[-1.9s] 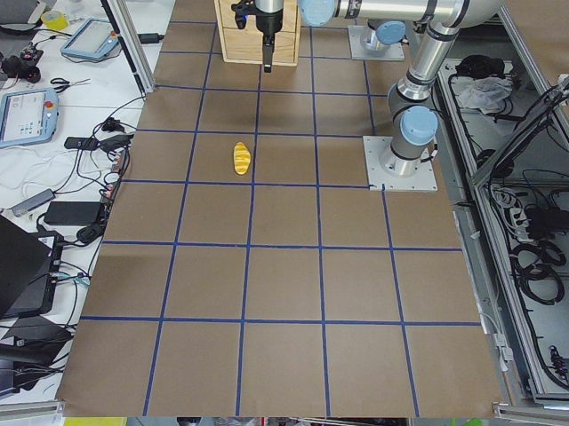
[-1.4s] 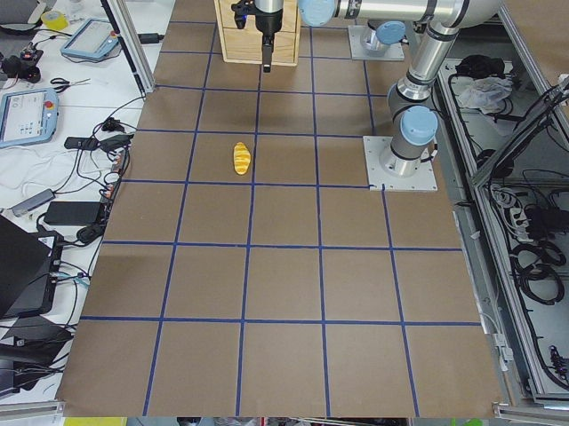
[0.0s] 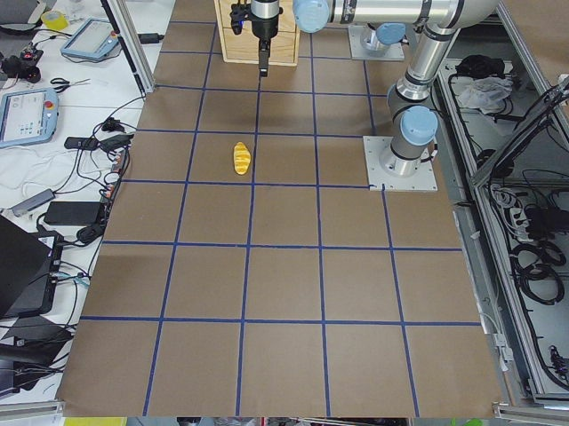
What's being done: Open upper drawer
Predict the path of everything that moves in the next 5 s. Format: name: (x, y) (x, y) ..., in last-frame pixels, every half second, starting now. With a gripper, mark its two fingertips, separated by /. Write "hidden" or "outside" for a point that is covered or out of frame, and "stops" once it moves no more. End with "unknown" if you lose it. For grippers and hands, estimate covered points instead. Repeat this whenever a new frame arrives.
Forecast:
robot's left gripper: (269, 78)/(269, 60) (265, 79)/(264, 59) (254, 68)/(254, 47) (253, 52)/(252, 31) (255, 47)/(254, 25) (255, 38)/(253, 17) (256, 34)/(254, 12) (258, 30)/(254, 9) (260, 29)/(257, 7) (261, 31)/(257, 9) (261, 33)/(257, 12)

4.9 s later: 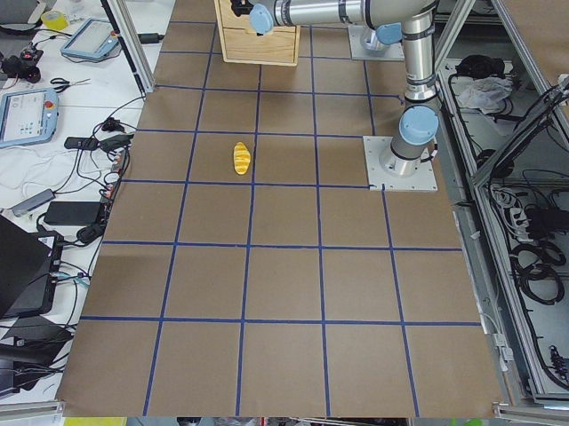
wooden drawer with black handle: (257, 12) (257, 12) (257, 12) (257, 12) (257, 13) (257, 14) (256, 15) (256, 18) (255, 20) stops
robot's left gripper: (261, 33)/(257, 12) (260, 35)/(257, 14) (258, 36)/(255, 16) (257, 36)/(254, 16) (256, 37)/(253, 17) (254, 39)/(252, 19) (254, 40)/(251, 21) (251, 44)/(248, 24) (248, 49)/(246, 29) (247, 51)/(245, 32) (245, 55)/(244, 35)

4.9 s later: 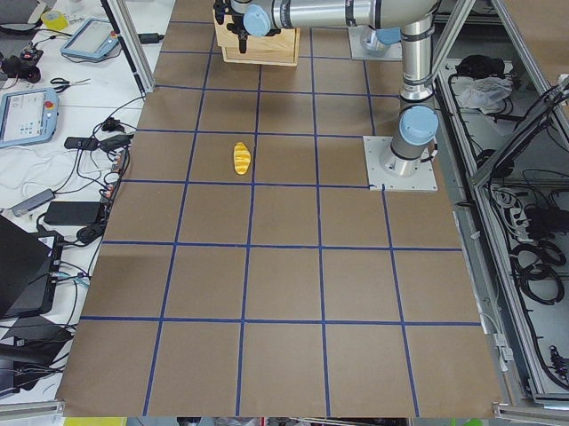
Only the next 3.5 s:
robot's left gripper: (246, 54)/(244, 34) (244, 56)/(243, 36) (243, 59)/(242, 39) (242, 60)/(242, 39) (242, 60)/(242, 40) (238, 63)/(239, 44) (241, 72)/(242, 53) (254, 78)/(255, 60)

